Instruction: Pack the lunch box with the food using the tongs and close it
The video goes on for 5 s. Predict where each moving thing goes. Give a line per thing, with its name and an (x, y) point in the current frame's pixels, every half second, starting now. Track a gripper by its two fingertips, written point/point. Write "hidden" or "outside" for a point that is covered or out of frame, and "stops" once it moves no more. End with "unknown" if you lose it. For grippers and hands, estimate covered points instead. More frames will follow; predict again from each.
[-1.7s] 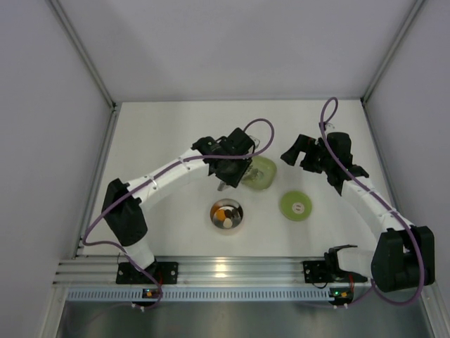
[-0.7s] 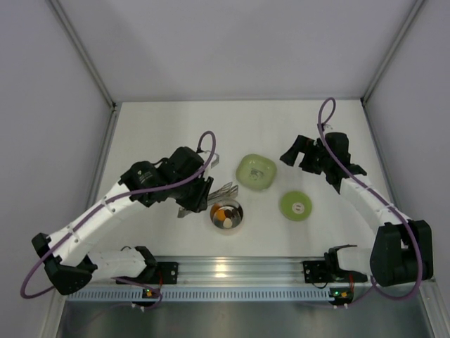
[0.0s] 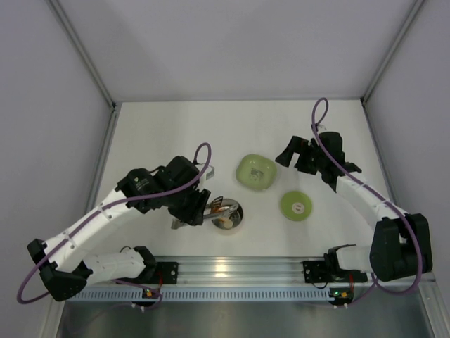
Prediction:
metal tongs: (204, 214) (193, 174) (187, 155) (189, 166) (190, 170) stops
round green lid: (296, 206) (296, 206) (296, 206) (296, 206) (296, 206) (296, 206) (296, 206) (295, 205) (293, 200) (291, 192) (279, 180)
robot's left gripper: (191, 216)/(202, 222) (192, 183)/(206, 188) (179, 163)/(193, 159) (181, 177)/(197, 171) (185, 170)/(201, 163) (186, 163)/(202, 156) (187, 165)/(204, 158) (187, 167)/(204, 160) stops
robot's right gripper: (276, 159)/(295, 164) (275, 160)/(294, 165) (276, 162)/(294, 167) (284, 174)/(303, 179) (290, 188)/(308, 193) (300, 202)/(314, 210) (304, 205)/(316, 214) (305, 204)/(312, 210) (306, 202)/(307, 203) (307, 202)/(308, 202) (301, 181)/(301, 181)

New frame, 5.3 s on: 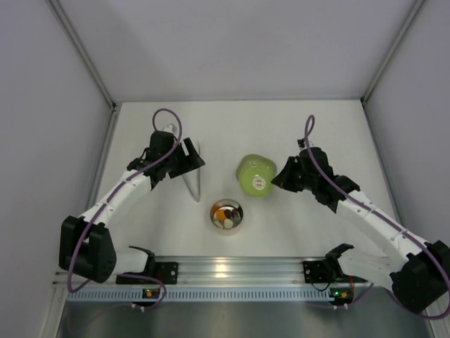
round green lid: (257, 180) (230, 199) (224, 209) (226, 210) (228, 210) (227, 211) (227, 211) (227, 211) (227, 212) (225, 212) (222, 211)
robot's left gripper: (187, 169)/(204, 163) (193, 177)/(209, 173) (198, 196)/(214, 194) (199, 199)/(215, 198) (200, 201)/(216, 199) (200, 202)/(217, 201) (201, 205)/(217, 204) (201, 207)/(217, 206) stops
robot's right gripper: (274, 180)/(274, 181) (246, 195)/(246, 195) (239, 203)/(239, 203) (241, 205)/(241, 205) (243, 207)/(244, 207) (242, 210)/(245, 209) (241, 208)/(247, 207) (238, 206)/(244, 205) (236, 203)/(241, 202) (237, 205)/(240, 205) (234, 206)/(235, 206)

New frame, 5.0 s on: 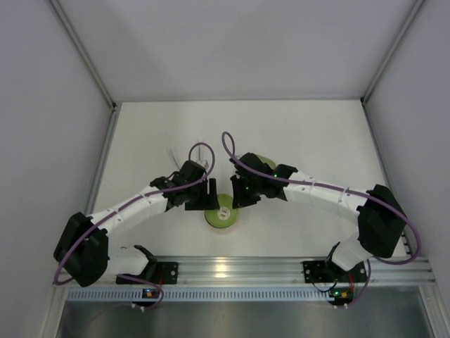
robot's right gripper: (233, 207)/(234, 206) (233, 209)/(238, 207) (233, 203)/(239, 201) (227, 197)/(233, 195) (229, 199)/(233, 198) (230, 199)/(231, 199) (229, 201)/(230, 201) (229, 202)/(230, 202) (229, 202)/(234, 200) (234, 197)/(240, 195) (231, 193)/(237, 192)

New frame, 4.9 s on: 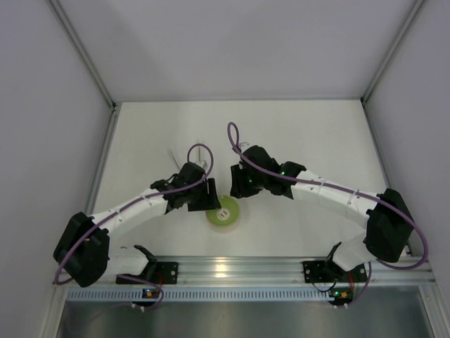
round green lid: (223, 211) (231, 207) stops
round steel lunch box: (223, 215) (231, 211) stops
robot's left gripper: (206, 209)/(220, 208) (213, 206)/(226, 205) stops
robot's right gripper: (232, 193)/(237, 191) (231, 196)/(235, 195) (238, 211)/(241, 210) (237, 209)/(242, 208) (237, 197)/(245, 195) (244, 201)/(252, 199) (244, 205)/(252, 203) stops

